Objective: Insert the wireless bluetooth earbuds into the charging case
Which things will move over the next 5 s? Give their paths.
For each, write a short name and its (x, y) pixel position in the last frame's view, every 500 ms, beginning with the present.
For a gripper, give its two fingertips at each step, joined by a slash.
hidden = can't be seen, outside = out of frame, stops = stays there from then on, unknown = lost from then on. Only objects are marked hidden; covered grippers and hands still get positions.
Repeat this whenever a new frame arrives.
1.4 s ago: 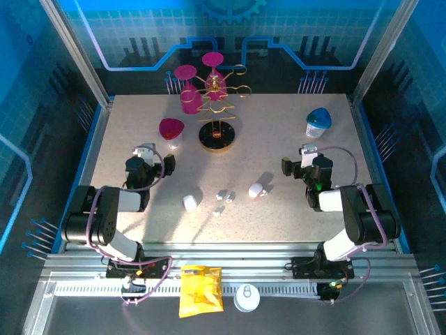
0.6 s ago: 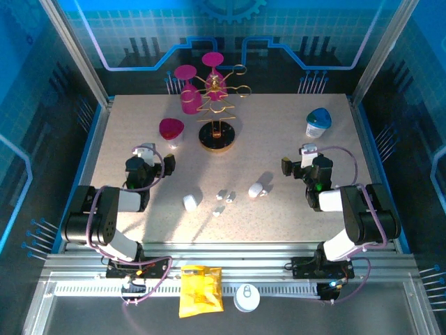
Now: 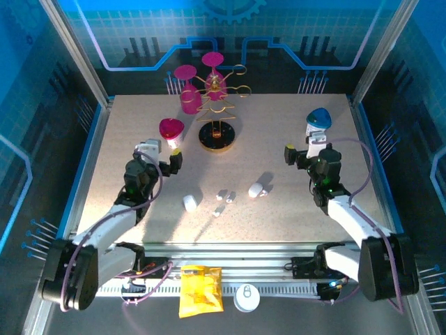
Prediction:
white oval charging case: (256, 190) hidden hidden hidden hidden hidden hidden hidden (227, 178) (219, 183) (215, 186)
robot's left gripper: (151, 146)/(176, 149) (165, 147)/(189, 156) (175, 159)/(193, 180) (176, 165)/(194, 184) (176, 165)/(194, 185) (176, 165)/(194, 185) (176, 165)/(194, 185) (186, 166)/(200, 186) (208, 176)/(211, 199) (213, 184)/(212, 201) (213, 184)/(213, 198)
robot's right gripper: (290, 145)/(316, 142) (260, 175)/(285, 175) (251, 191)/(269, 195) (250, 189)/(265, 193) (241, 186)/(254, 186) (243, 191)/(256, 189) (244, 191)/(252, 189) (232, 183)/(237, 177) (228, 184)/(229, 176) (219, 193)/(218, 184) (218, 194)/(217, 185)

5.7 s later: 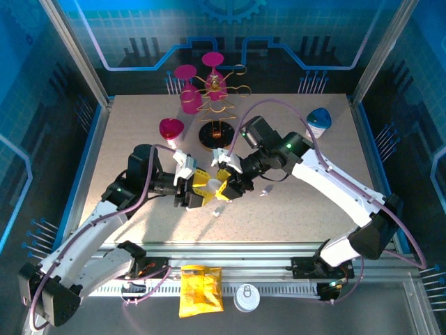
white oval charging case: (215, 186) (216, 185) (216, 184) (217, 183) (216, 182) (215, 181) (216, 181) (216, 180) (217, 179) (218, 175) (220, 171)
robot's left gripper: (214, 183)/(213, 196) (214, 185)/(214, 193) (213, 181)/(213, 190) (213, 180)/(213, 189) (214, 177)/(214, 192) (214, 176)/(214, 191) (215, 178)/(215, 188) (214, 178)/(214, 189) (214, 181)/(214, 190) (215, 177)/(216, 186) (218, 172)/(219, 182)
robot's right gripper: (218, 195)/(217, 186) (219, 195)/(218, 186) (221, 196)/(220, 182) (221, 191)/(221, 184) (220, 189)/(220, 183) (220, 190)/(219, 183) (220, 190)/(220, 181) (222, 191)/(221, 174) (225, 180)/(227, 163) (227, 175)/(230, 157) (236, 172)/(240, 153)

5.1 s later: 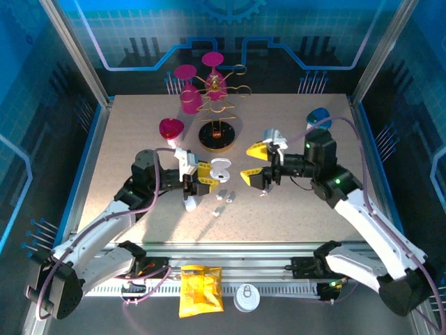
robot's right gripper: (242, 172)/(247, 153) (256, 169)/(270, 164) (230, 189)/(244, 186) (211, 197)/(222, 194) (215, 213)/(224, 214) (211, 213)/(219, 215) (205, 207)/(212, 208) (207, 206)/(214, 207) (207, 211)/(212, 211) (209, 211)/(211, 211) (228, 196)/(230, 196)

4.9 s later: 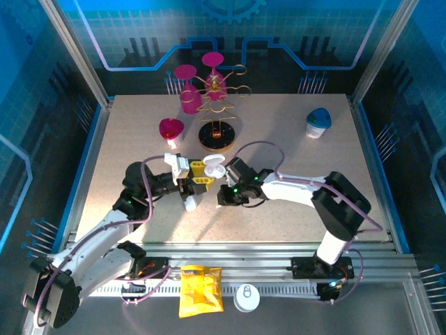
white oval charging case: (215, 166) (215, 165) (217, 164) (220, 162) (225, 161) hidden hidden hidden hidden hidden (215, 150)
white earbud: (219, 206) hidden (277, 196) hidden (246, 168) hidden hidden hidden hidden hidden (213, 155)
robot's left gripper: (212, 168)/(215, 178) (213, 167)/(215, 177) (215, 166)/(217, 175) (217, 165)/(220, 173) (223, 164)/(226, 172) (225, 159)/(229, 167) (225, 159)/(229, 167) (225, 158)/(229, 166) (225, 158)/(229, 166) (220, 153)/(224, 161) (212, 151)/(216, 160)
robot's right gripper: (220, 202)/(222, 202) (265, 194)/(267, 194) (279, 191)/(280, 191) (279, 186)/(280, 186) (257, 166)/(258, 166) (233, 161)/(234, 161) (227, 157)/(228, 156) (225, 159)/(228, 158) (221, 161)/(233, 156) (244, 164)/(258, 158) (233, 181)/(245, 177)

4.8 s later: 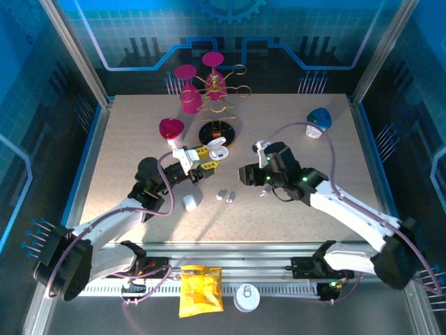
white oval charging case: (217, 149) (212, 151) (211, 152) (210, 152) (210, 152) (210, 153) (210, 153) (210, 154) (212, 157) stops
white earbud: (215, 154) (210, 156) (209, 157) (208, 157) (208, 157) (208, 157) (208, 158) (208, 159) (209, 161) stops
white earbud: (219, 198) hidden hidden hidden hidden hidden hidden hidden (227, 157) (220, 155) (219, 158)
robot's left gripper: (215, 151)/(219, 160) (209, 152)/(213, 161) (208, 154)/(213, 163) (208, 154)/(213, 163) (207, 154)/(212, 163) (207, 154)/(212, 163) (207, 154)/(212, 163) (207, 156)/(212, 164) (209, 159)/(213, 168) (211, 163)/(215, 171) (211, 163)/(215, 171)
robot's right gripper: (242, 171)/(255, 168) (214, 196)/(225, 193) (210, 204)/(220, 203) (210, 195)/(220, 195) (212, 191)/(219, 190) (214, 192)/(218, 191) (215, 191)/(217, 191) (229, 175)/(232, 175) (234, 155)/(235, 153) (222, 159)/(223, 158) (222, 163)/(223, 161)

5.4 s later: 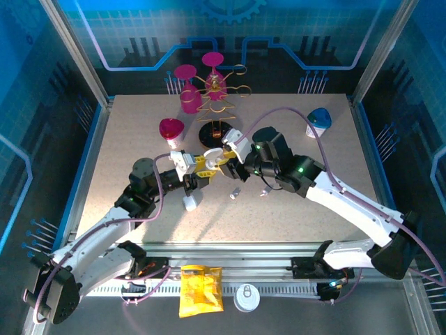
white oval charging case: (213, 159) (214, 159) (215, 161) (216, 161) (217, 158) (218, 154) (227, 152) (242, 151) (252, 152) (254, 154) hidden
robot's left gripper: (211, 162)/(215, 171) (212, 159)/(216, 168) (212, 162)/(216, 170) (213, 161)/(217, 169) (212, 157)/(216, 166) (214, 151)/(218, 159) (210, 142)/(223, 168) (215, 157)/(225, 182) (214, 160)/(225, 184) (196, 157)/(215, 172) (168, 192)/(191, 185)
robot's right gripper: (220, 164)/(225, 157) (224, 156)/(236, 143) (213, 143)/(227, 133) (223, 156)/(236, 147) (223, 149)/(228, 152) (217, 153)/(217, 156) (228, 149)/(228, 151) (249, 153)/(252, 155) (248, 153)/(252, 155) (255, 142)/(270, 145) (237, 160)/(254, 155)

